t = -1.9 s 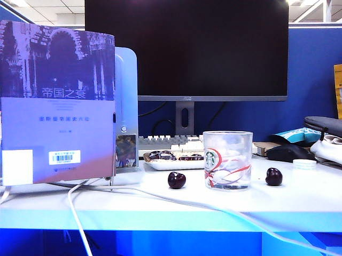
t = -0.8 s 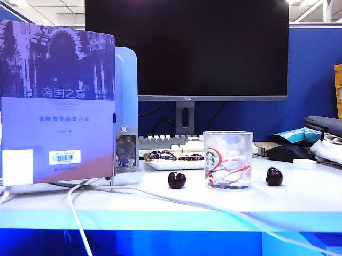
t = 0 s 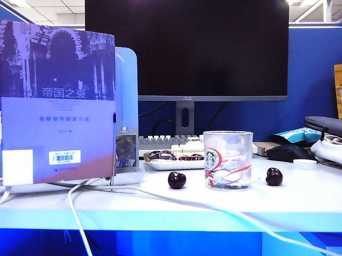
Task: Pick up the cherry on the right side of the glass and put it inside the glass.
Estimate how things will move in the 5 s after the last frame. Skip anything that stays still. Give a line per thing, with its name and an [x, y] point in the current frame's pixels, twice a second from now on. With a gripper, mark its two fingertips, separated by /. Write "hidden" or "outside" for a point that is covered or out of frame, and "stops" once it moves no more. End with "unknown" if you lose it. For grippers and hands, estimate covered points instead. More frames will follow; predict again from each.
dark red cherry: [274, 177] [274, 177] [274, 177] [274, 177] [274, 177] [274, 177] [274, 177] [274, 177] [274, 177] [276, 177] [276, 167]
robot's right gripper: [338, 16]/[340, 17] [312, 46]/[314, 48] [320, 106]/[324, 106] [289, 122]/[322, 125] [261, 148]/[298, 155] [259, 154]/[297, 163] [261, 171]/[299, 180] [250, 173]/[287, 183] [251, 176]/[282, 183] [263, 180]/[292, 184] [270, 182]/[287, 185]

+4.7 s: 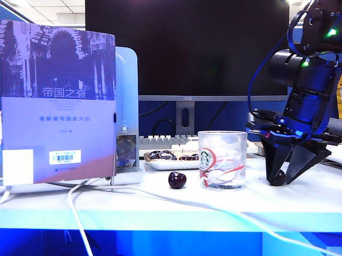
dark red cherry: [277, 177] [275, 158] [266, 128] [244, 94] [230, 90] [226, 104] [227, 135] [226, 172] stops
robot's right gripper: [269, 182]/[288, 185] [271, 176]/[287, 179] [262, 131]/[277, 133] [231, 86]/[244, 96] [225, 80]/[238, 92] [214, 95]/[226, 106] [214, 108]/[242, 128] [220, 104]/[224, 107] [240, 26]/[242, 27] outside outside

